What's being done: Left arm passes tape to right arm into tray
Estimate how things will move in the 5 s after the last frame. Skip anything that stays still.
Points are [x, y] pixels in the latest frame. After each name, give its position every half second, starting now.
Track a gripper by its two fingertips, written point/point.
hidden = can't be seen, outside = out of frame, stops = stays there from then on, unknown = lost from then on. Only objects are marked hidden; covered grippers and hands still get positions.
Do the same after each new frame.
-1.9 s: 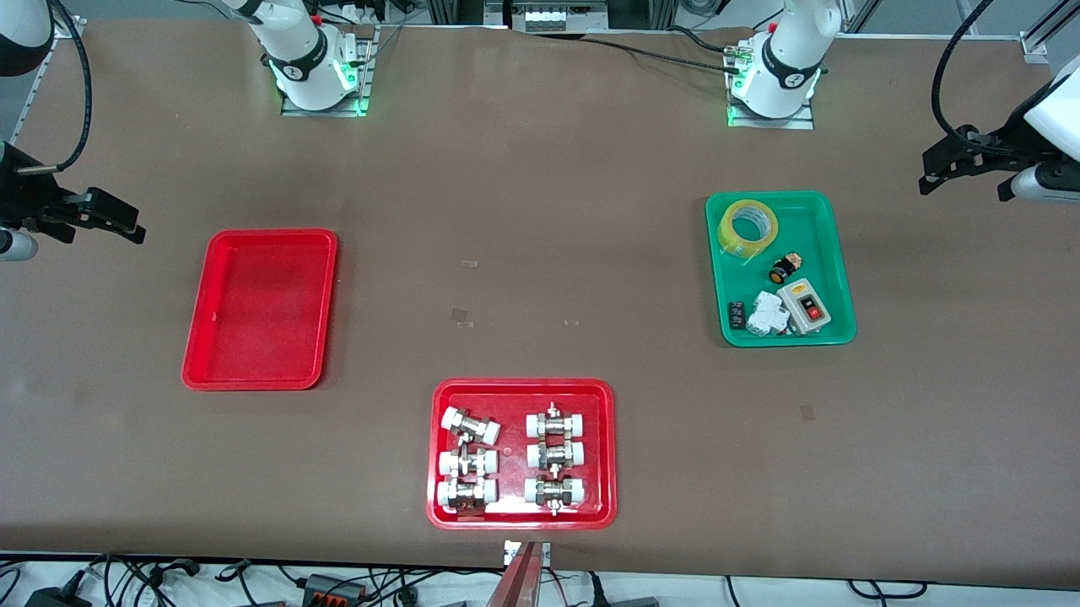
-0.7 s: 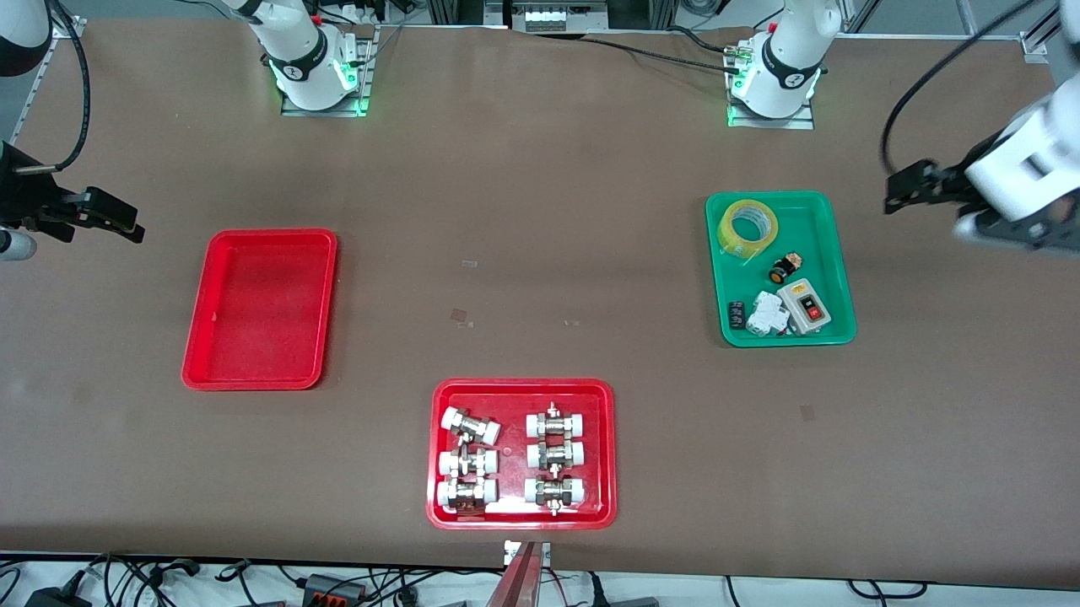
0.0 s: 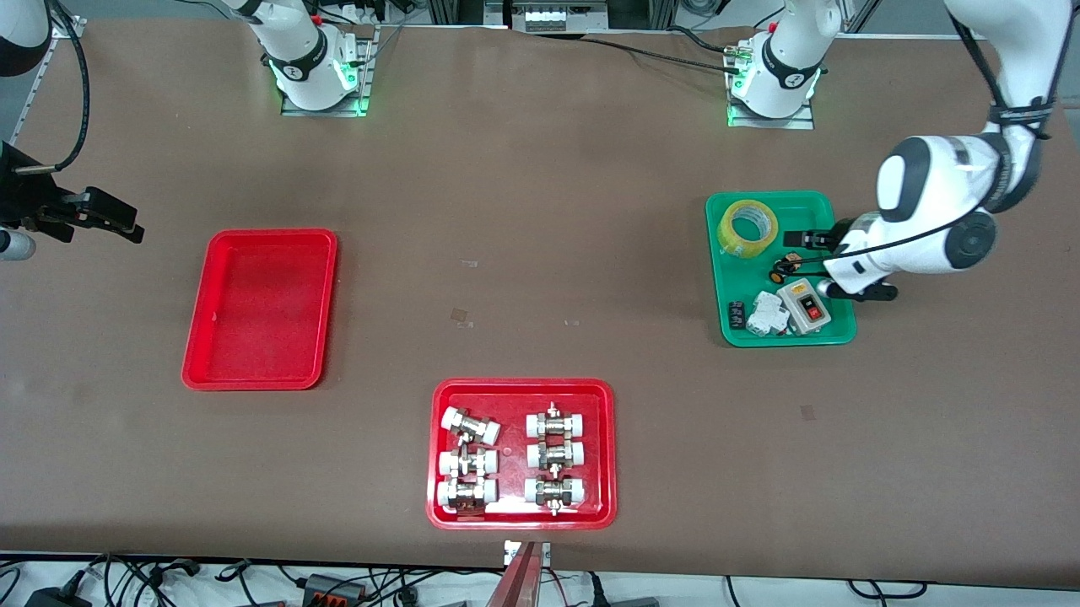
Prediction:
yellow tape roll: [748, 228] [748, 228] [747, 228] [744, 226] [701, 201] [641, 166] [581, 131] [544, 164] stops
robot's left gripper: [786, 241]/[830, 243] [763, 229]/[802, 228] [754, 223]/[784, 221] [761, 221]/[770, 220] [770, 222]/[780, 222] [730, 192]/[742, 194] [615, 126]/[627, 129] [568, 163]/[579, 164] stops
robot's right gripper: [72, 236]/[137, 237] [71, 238]/[136, 239] [69, 238]/[134, 239] [69, 238]/[134, 239] [72, 238]/[137, 239] [86, 233]/[150, 233] [183, 243]/[230, 233] [341, 231]/[372, 200] [471, 213]/[508, 177] [494, 195]/[533, 160] [496, 197]/[536, 167]

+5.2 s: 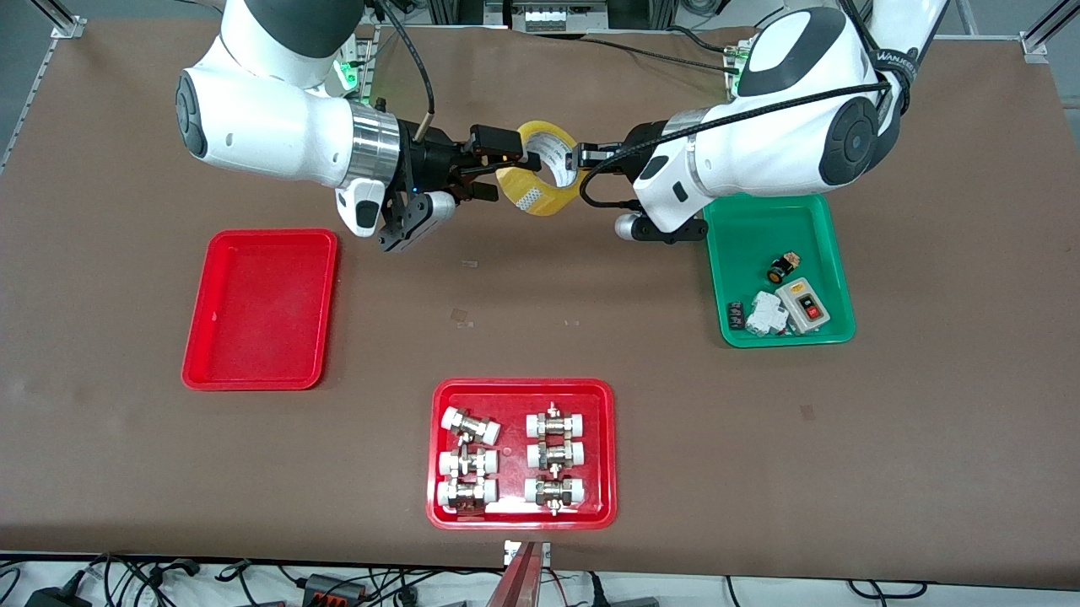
yellow tape roll: [540, 169] [540, 169] [540, 167] [538, 169] [527, 181] [458, 246] [340, 301] [283, 314] [273, 307] stops
robot's left gripper: [566, 163]/[578, 164] [566, 162]/[578, 163] [566, 162]/[578, 163] [565, 162]/[579, 163] [602, 163]/[651, 165] [728, 166]/[788, 169] [805, 180]/[867, 185] [862, 184]/[926, 186] [894, 194]/[960, 198] [903, 194]/[973, 198] [919, 191]/[991, 193]
robot's right gripper: [498, 193]/[538, 164] [500, 187]/[539, 159] [513, 179]/[536, 163] [511, 181]/[534, 164] [507, 184]/[530, 169] [431, 253]/[450, 248] [298, 317]/[308, 322] [258, 314]/[265, 314] [260, 310]/[267, 309] [253, 306]/[265, 305] [235, 308]/[256, 304]

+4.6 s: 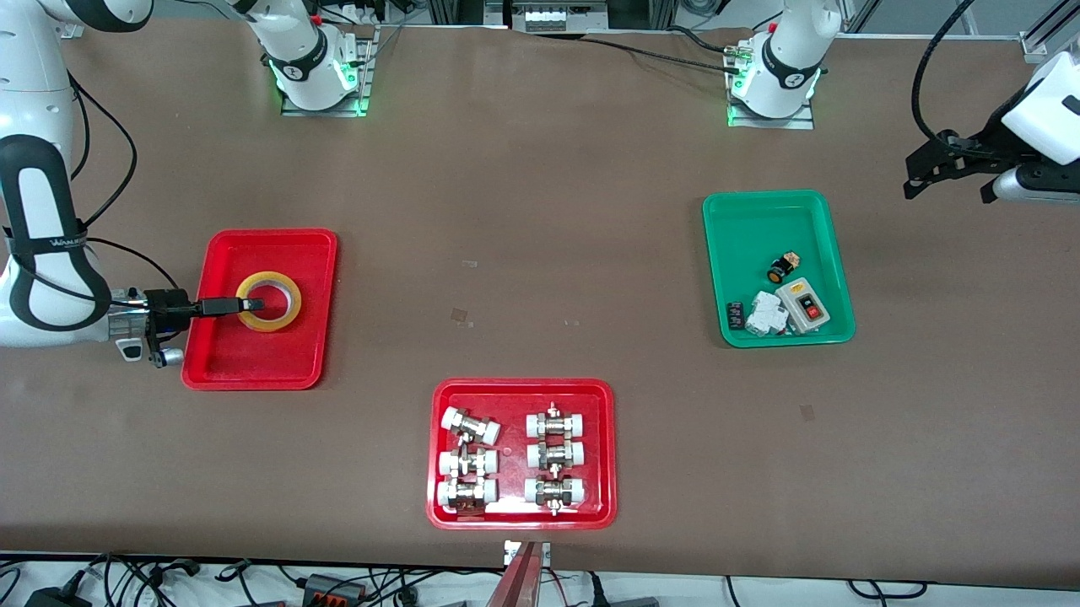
robot's right gripper: [249, 305]/[263, 303] [228, 312]/[252, 305] [177, 317]/[214, 307] [116, 294]/[172, 291] [78, 288]/[140, 288] [53, 298]/[119, 302] [30, 288]/[101, 292] [66, 259]/[131, 261] [63, 232]/[129, 234] [66, 232]/[132, 234] [73, 233]/[140, 234]

